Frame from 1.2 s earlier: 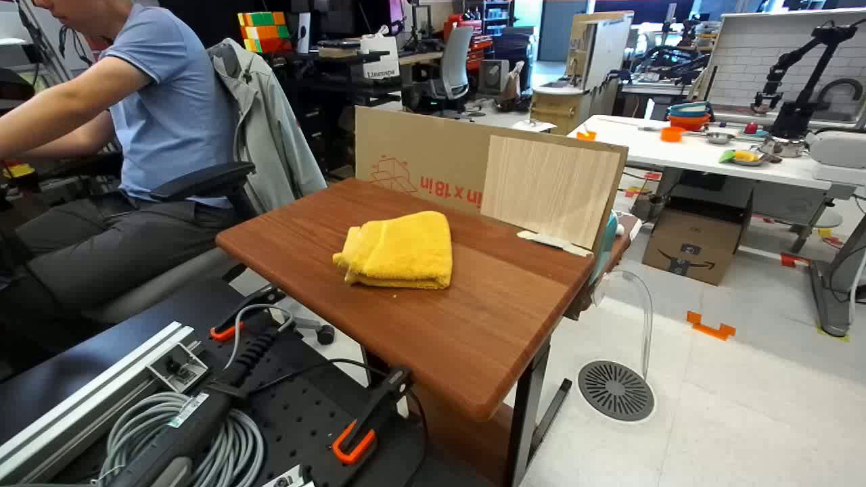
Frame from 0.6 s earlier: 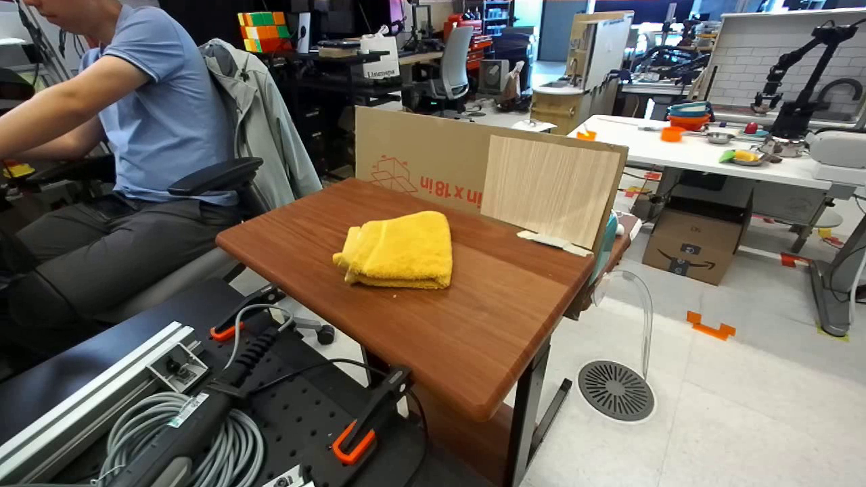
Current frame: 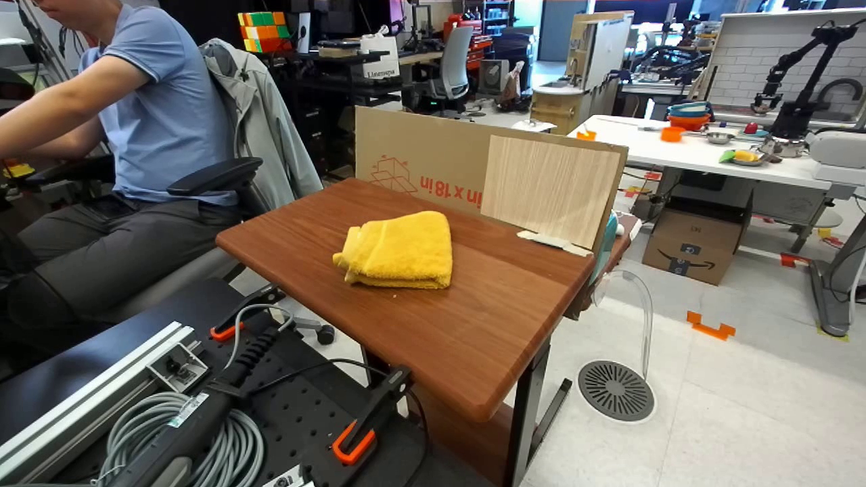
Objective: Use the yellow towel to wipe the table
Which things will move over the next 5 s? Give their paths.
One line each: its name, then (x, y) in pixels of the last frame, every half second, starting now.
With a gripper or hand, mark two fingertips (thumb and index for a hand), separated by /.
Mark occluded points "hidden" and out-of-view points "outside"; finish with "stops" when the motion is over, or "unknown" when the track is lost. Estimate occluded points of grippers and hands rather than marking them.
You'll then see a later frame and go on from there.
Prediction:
yellow towel: (399, 250) (399, 250) (399, 250) (399, 250) (399, 250) (399, 250) (399, 250) (399, 250) (401, 252) (404, 252) (359, 240)
human hand on the left: outside outside outside outside (78, 36)/(60, 18) (66, 34)/(43, 16) (66, 35)/(44, 18) (66, 37)/(44, 22) (52, 53)/(32, 40) (17, 144)/(11, 152) (86, 188)/(94, 205)
gripper: outside (315, 64)/(259, 62) (366, 129)/(327, 120) (392, 182)/(363, 170) (412, 213)/(390, 201) (397, 224)/(380, 214) (372, 212)/(362, 197) (371, 209)/(362, 194) (386, 263)/(383, 236) (386, 277)/(382, 246) (338, 260)/(330, 233)

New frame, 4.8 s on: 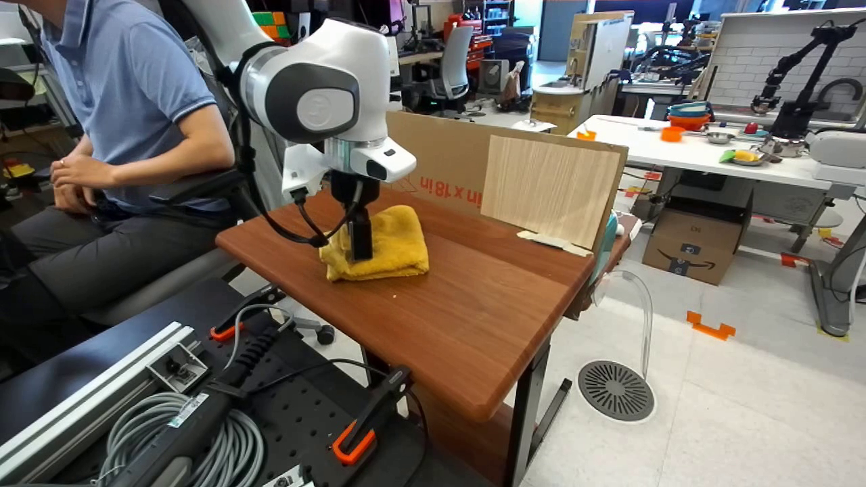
yellow towel: (377, 245) (333, 233) (319, 222) (349, 207) (384, 200) (423, 211) (440, 230) (429, 253) (414, 265) (410, 268) (406, 269)
human hand on the left: (76, 189)/(87, 207) (101, 185)/(105, 202) (111, 184)/(111, 203) (96, 195)/(87, 209) (92, 198)/(80, 211) (101, 189)/(103, 205) (116, 186)/(118, 202) (135, 185)/(131, 199) outside outside outside
human hand on the right: (57, 164)/(53, 173) (92, 163)/(90, 178) (106, 196)/(107, 211) (111, 197)/(111, 210) (109, 198)/(106, 211) (110, 196)/(107, 210) (122, 192)/(119, 205) (115, 229)/(107, 247) (64, 284)/(49, 307) (62, 226)/(56, 239) (47, 159)/(39, 159)
gripper: (359, 266)/(352, 237) (316, 255)/(306, 230) (305, 241)/(295, 218) (329, 216)/(323, 194) (374, 212)/(373, 188) (411, 225)/(417, 199) (422, 245)/(433, 216) (407, 268)/(420, 237) (388, 284)/(400, 250) (388, 284)/(401, 250) (388, 278)/(397, 243)

